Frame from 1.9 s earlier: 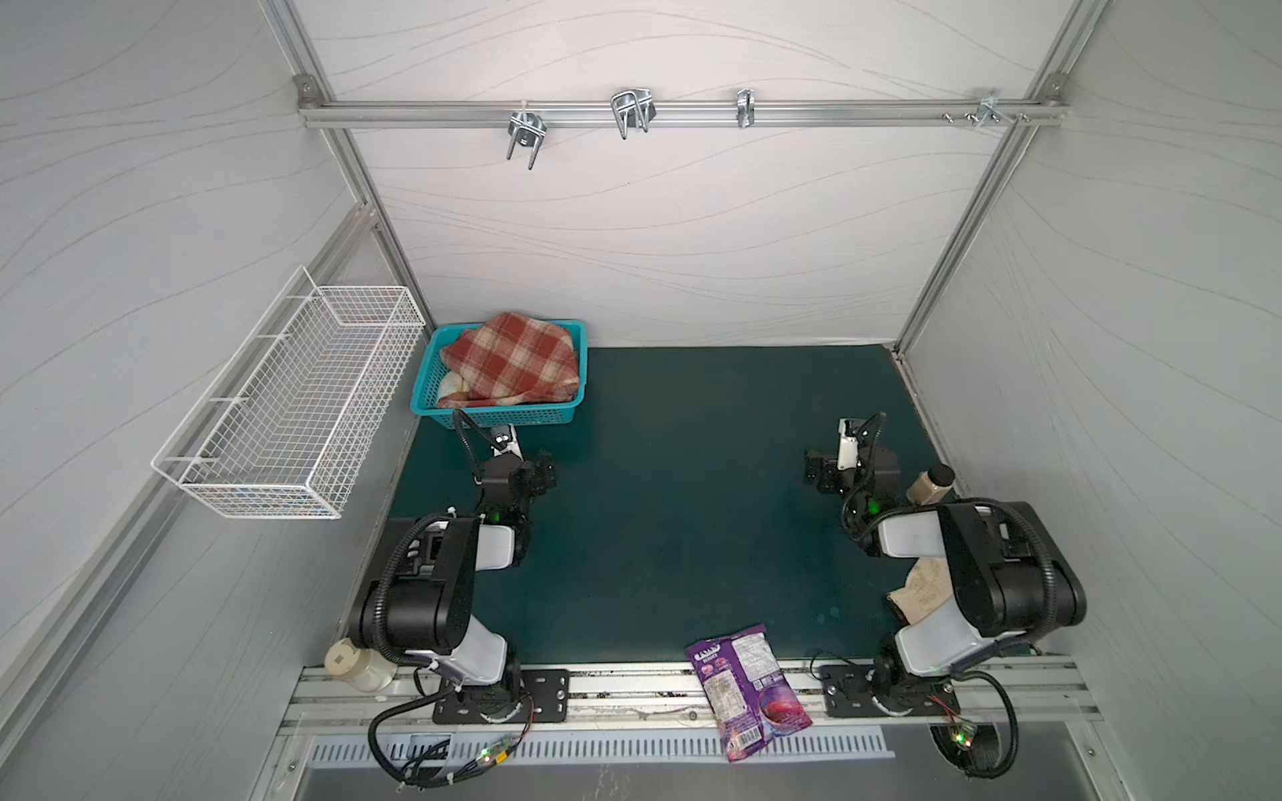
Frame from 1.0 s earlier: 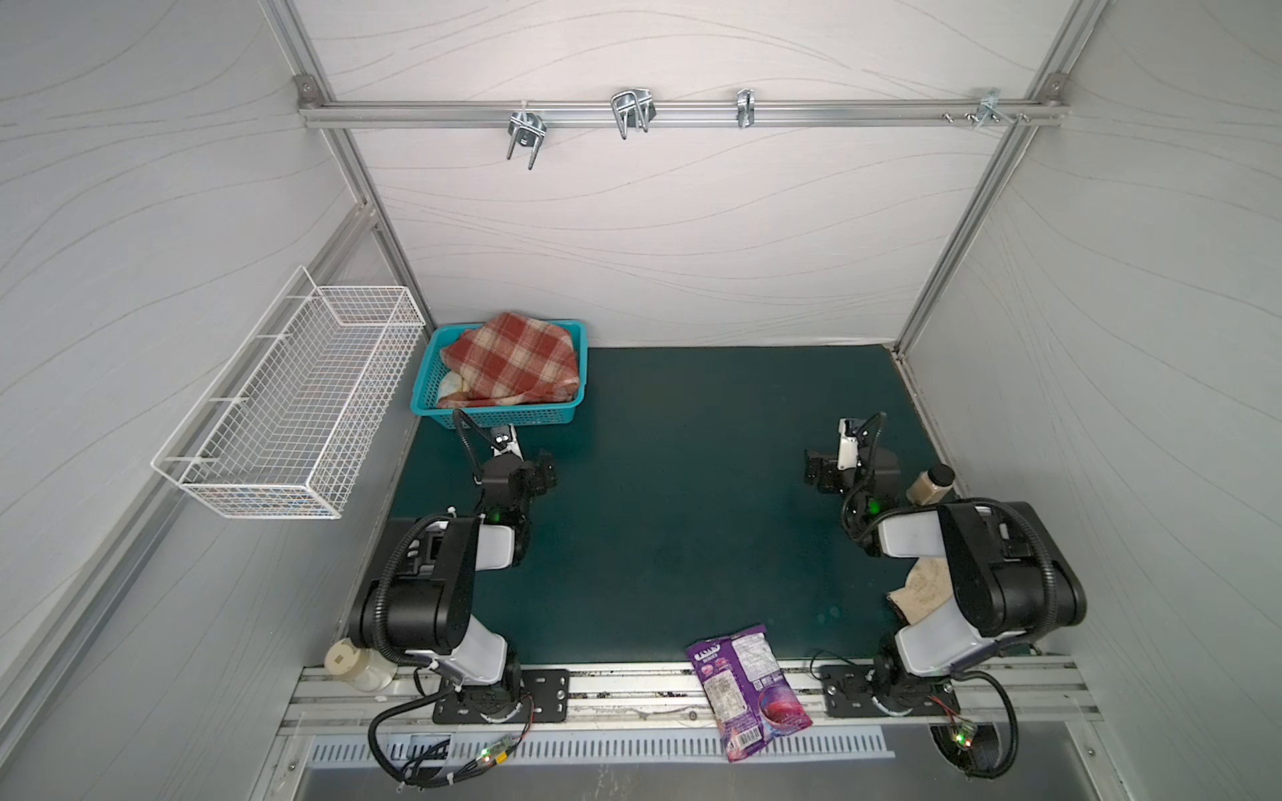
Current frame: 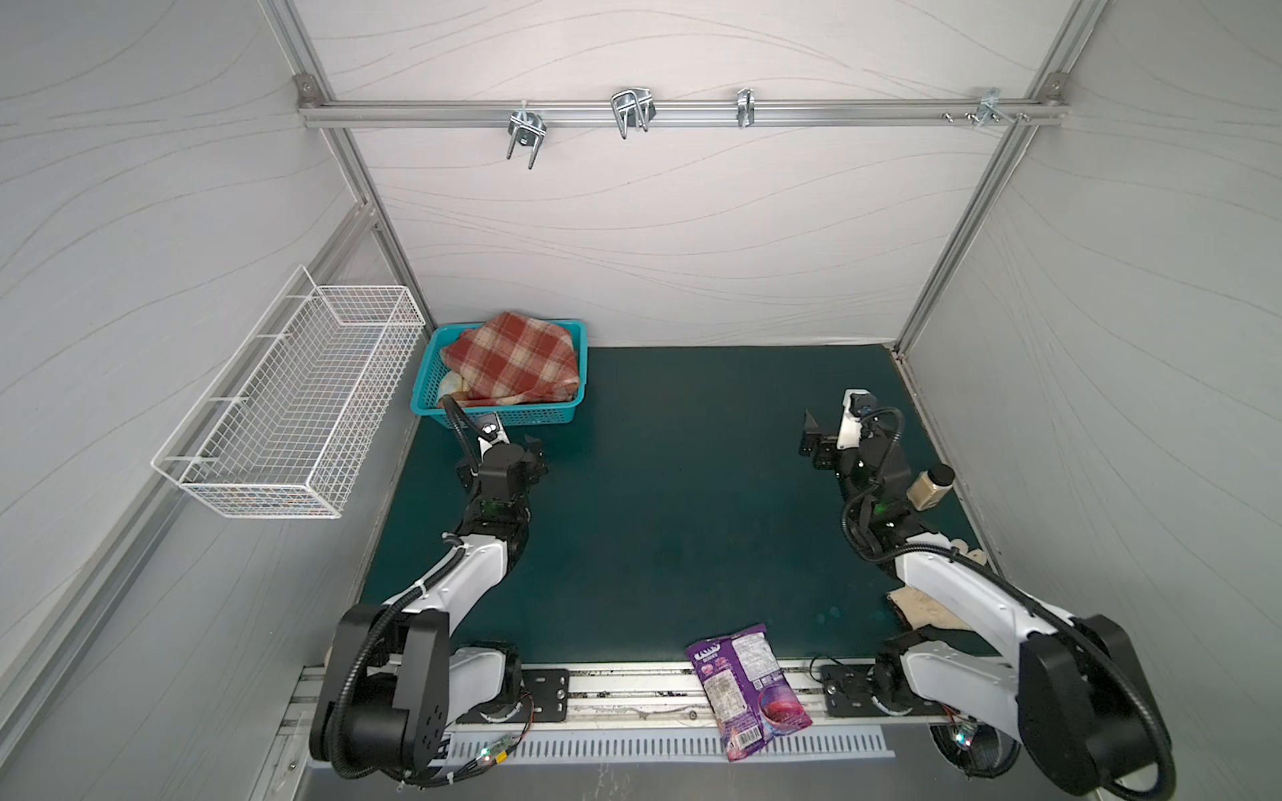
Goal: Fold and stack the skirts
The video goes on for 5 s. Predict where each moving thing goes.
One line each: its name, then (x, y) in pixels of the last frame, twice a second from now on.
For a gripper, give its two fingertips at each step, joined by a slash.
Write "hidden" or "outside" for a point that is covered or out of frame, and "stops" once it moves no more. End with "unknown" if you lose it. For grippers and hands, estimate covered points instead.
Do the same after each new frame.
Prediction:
red plaid skirt: (513, 360) (513, 360) (513, 360) (513, 360) (513, 360) (520, 361) (543, 362) (581, 403) (619, 443) (632, 444) (655, 451)
left gripper: (531, 445)/(547, 465) (553, 425)/(569, 447) (569, 388)/(587, 394) (581, 377)/(597, 378) (580, 380)/(593, 380) (578, 375)/(589, 375) (581, 348)/(591, 348) (620, 388)/(630, 388) (659, 429)/(669, 429) (689, 440)/(699, 439) (741, 448)/(751, 446)
right gripper: (807, 419)/(801, 453) (793, 400)/(791, 437) (763, 394)/(765, 425) (752, 393)/(757, 423) (747, 394)/(754, 424) (741, 398)/(750, 428) (727, 407)/(739, 439) (736, 422)/(753, 461) (745, 437)/(767, 483) (741, 465)/(760, 513) (798, 453)/(799, 501)

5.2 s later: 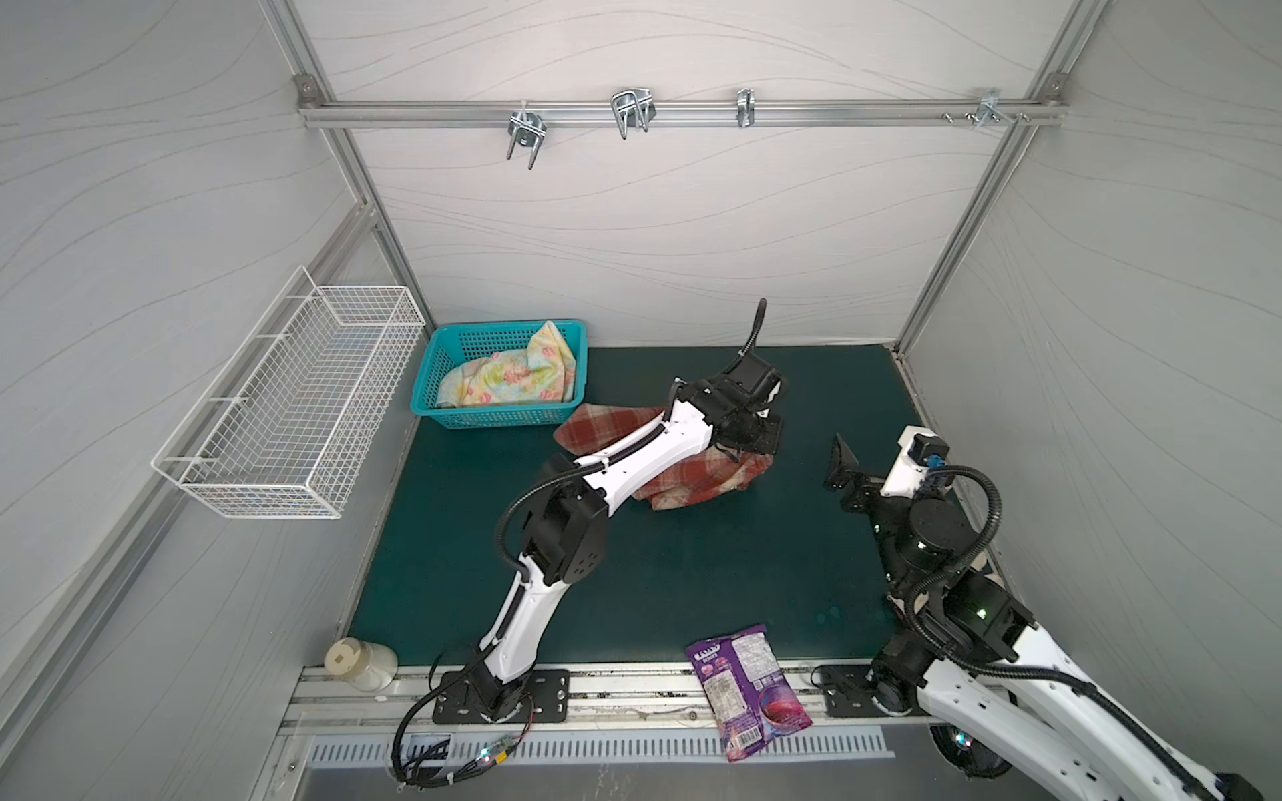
red plaid skirt: (667, 455) (687, 455) (693, 455) (691, 455) (691, 455) (691, 455) (691, 455) (695, 454) (700, 453) (701, 449) (690, 448)
left gripper: (767, 451)/(777, 449) (791, 465)/(801, 461) (744, 462)/(756, 442) (703, 503)/(713, 483) (702, 507)/(712, 489) (701, 512)/(711, 495) (699, 508)/(706, 498) (699, 477)/(705, 469) (699, 440)/(705, 432) (673, 409)/(679, 401) (644, 402)/(650, 394)
right gripper: (837, 437)/(827, 485) (839, 433)/(829, 479) (823, 433)/(815, 476) (801, 443)/(797, 481) (799, 443)/(795, 481) (796, 444)/(792, 481) (795, 445)/(793, 481) (793, 449)/(791, 484) (790, 455)/(788, 489) (775, 462)/(776, 495) (766, 470)/(767, 501)

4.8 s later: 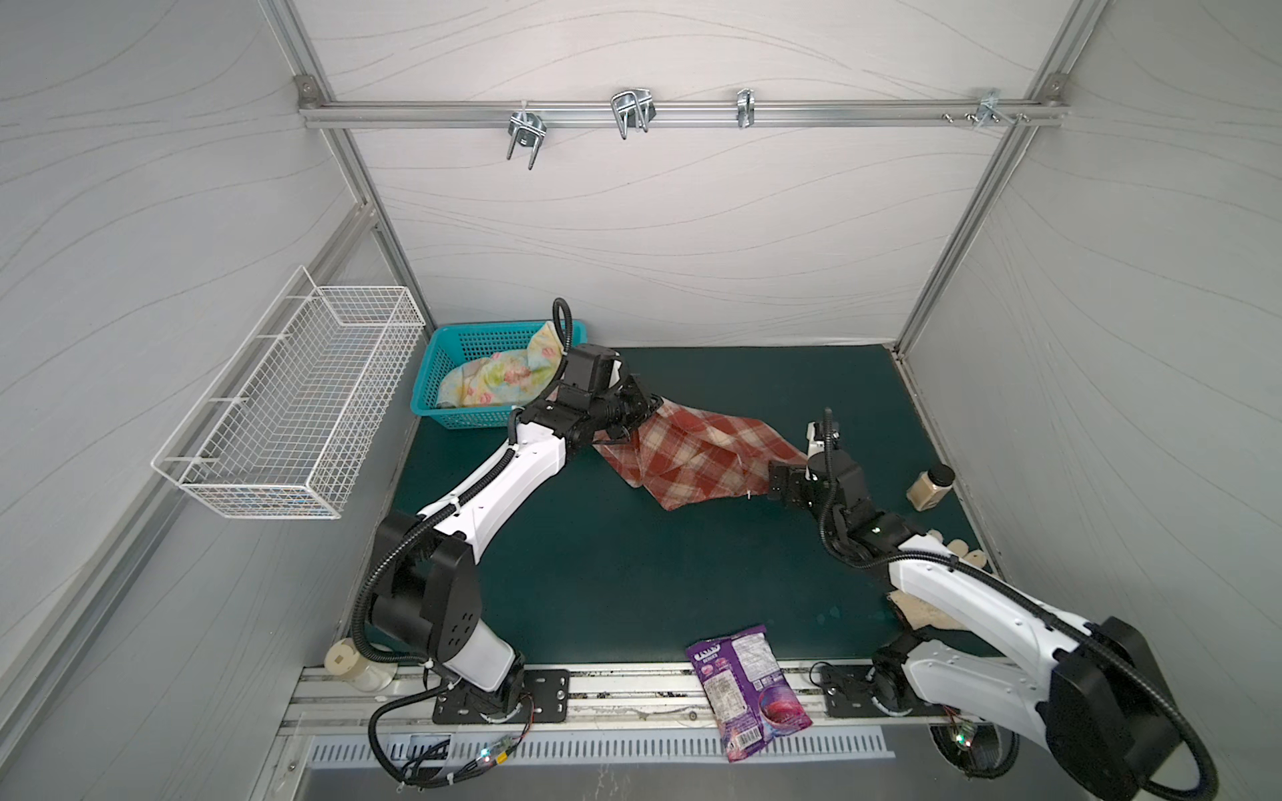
red plaid skirt: (695, 449) (683, 447) (671, 441) (667, 439) (663, 435) (663, 435) (663, 435) (659, 437) (647, 439) (618, 453) (647, 466)
left gripper: (653, 407)/(659, 398) (631, 394)/(637, 388) (623, 380)/(629, 374) (619, 378)/(625, 372) (605, 370)/(611, 364) (605, 372)/(611, 366) (605, 372)/(611, 366) (602, 368)/(608, 362) (585, 348)/(591, 340) (565, 325)/(571, 316) (606, 336)/(612, 327)
right gripper: (769, 465)/(769, 497) (761, 479)/(763, 509) (735, 497)/(745, 527) (719, 501)/(729, 527) (709, 507)/(721, 531) (705, 513)/(713, 535) (709, 511)/(715, 527) (709, 497)/(714, 506) (713, 461)/(717, 469) (725, 444)/(729, 452) (757, 427)/(760, 435)

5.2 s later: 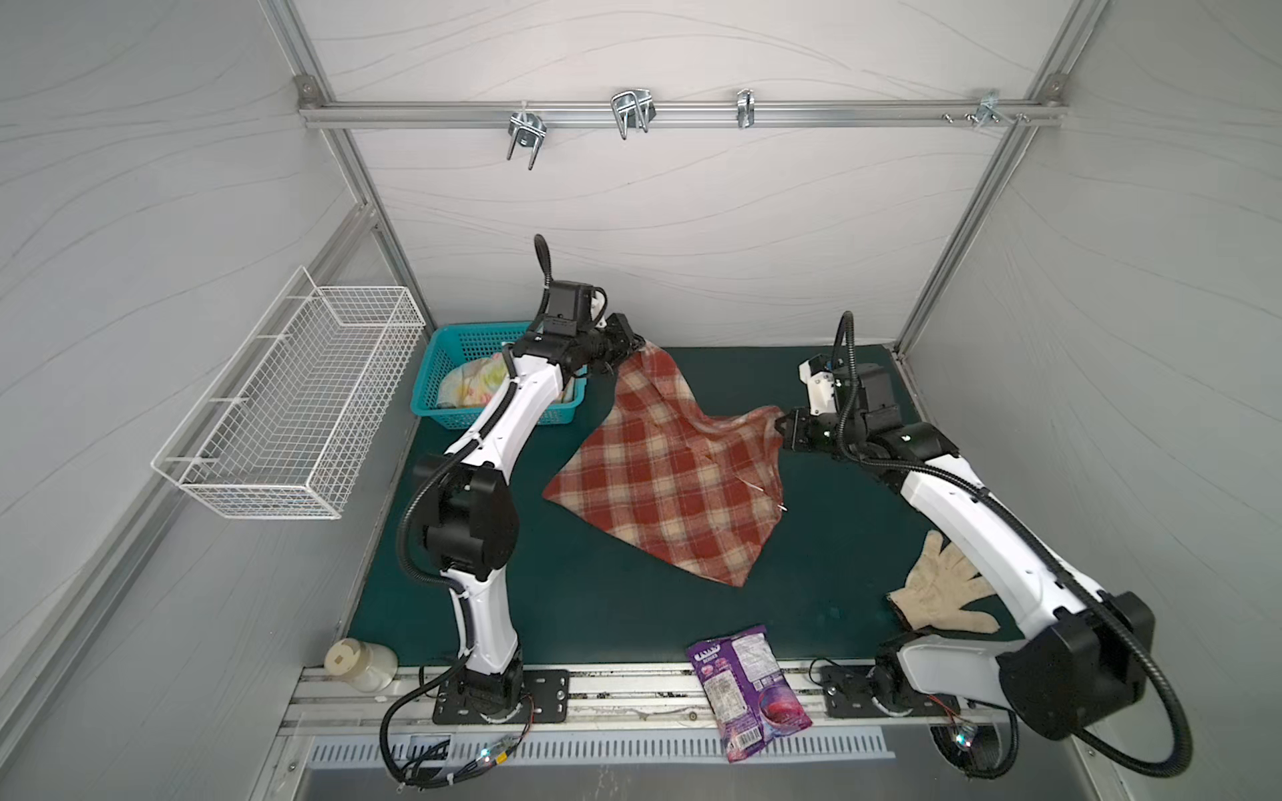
red plaid skirt: (673, 471) (693, 459) (701, 459) (705, 457) (705, 457) (705, 457) (705, 457) (705, 457) (706, 456) (705, 453) (695, 453)
left gripper: (639, 348)/(645, 340) (685, 348)/(691, 340) (681, 358)/(693, 340) (669, 361)/(684, 342) (635, 417)/(649, 399) (598, 473)/(611, 455) (587, 491)/(599, 475) (587, 481)/(597, 469) (584, 471)/(590, 463) (583, 439)/(588, 431) (581, 408)/(585, 399)
right gripper: (775, 421)/(777, 429) (805, 427)/(807, 435) (815, 411)/(817, 419) (825, 402)/(822, 419) (802, 405)/(798, 428) (753, 437)/(756, 463) (726, 473)/(736, 501) (719, 485)/(731, 513) (708, 504)/(724, 531) (691, 547)/(709, 570) (682, 573)/(701, 596)

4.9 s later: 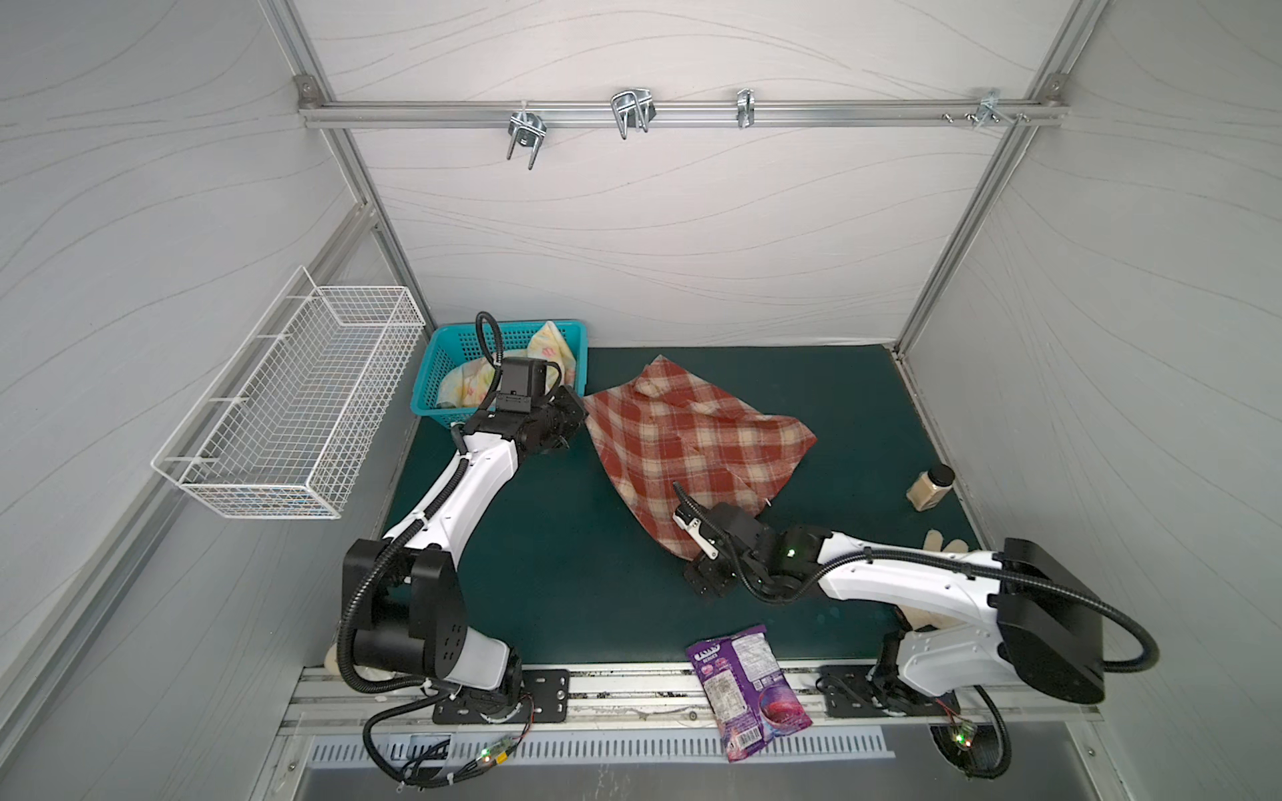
red plaid skirt: (695, 453) (695, 452) (693, 451) (691, 450) (688, 450) (684, 441) (675, 411) (717, 360) (677, 439) (668, 476) (670, 483)
left gripper: (581, 409)/(585, 400) (583, 403)/(586, 395) (580, 398)/(584, 390) (574, 398)/(580, 390) (570, 399)/(576, 392) (585, 368)/(592, 362) (637, 288)/(643, 280) (609, 262)/(615, 254) (579, 413)/(585, 405) (555, 470)/(559, 462) (565, 461)/(570, 454)
right gripper: (683, 571)/(701, 593) (679, 579)/(699, 605) (681, 570)/(699, 598) (682, 565)/(697, 592) (688, 559)/(698, 580) (708, 511)/(715, 527) (751, 398)/(755, 409) (781, 330)/(785, 340) (735, 493)/(743, 505) (725, 551)/(735, 565) (733, 554)/(741, 567)

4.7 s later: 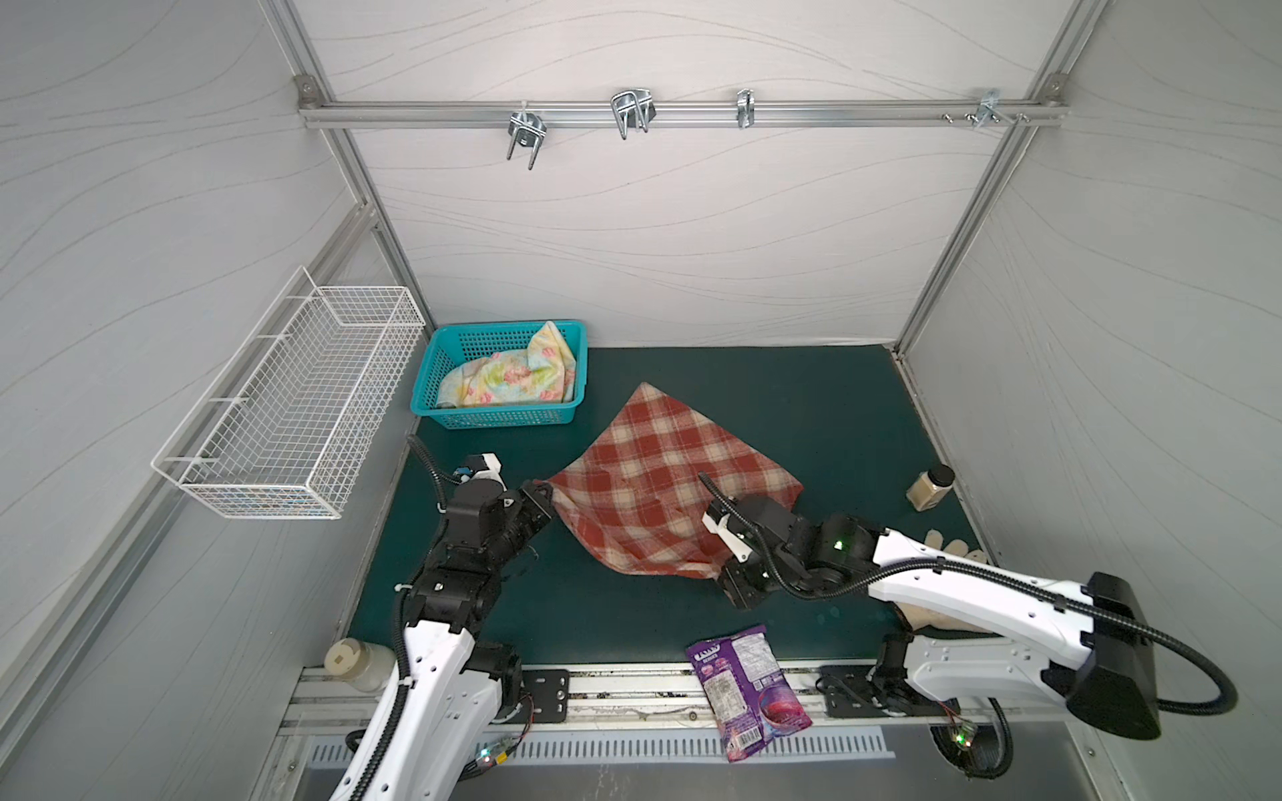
red plaid skirt: (665, 491) (673, 478) (680, 468) (684, 467) (688, 466) (689, 465) (695, 460) stops
left gripper: (545, 493)/(549, 485) (578, 440)/(583, 433) (609, 398)/(615, 391) (628, 393)/(634, 386) (638, 392)/(647, 381) (637, 394)/(651, 376) (631, 415)/(645, 395) (630, 436)/(644, 419) (628, 449)/(642, 433) (623, 467)/(635, 451) (616, 481)/(628, 463)
right gripper: (721, 575)/(731, 589) (740, 540)/(748, 552) (757, 509)/(763, 518) (766, 489)/(771, 497) (772, 476)/(776, 485) (773, 475)/(777, 485) (781, 443)/(782, 461) (782, 427)/(776, 451) (772, 444)/(761, 471) (771, 445)/(759, 473) (766, 431)/(755, 454)

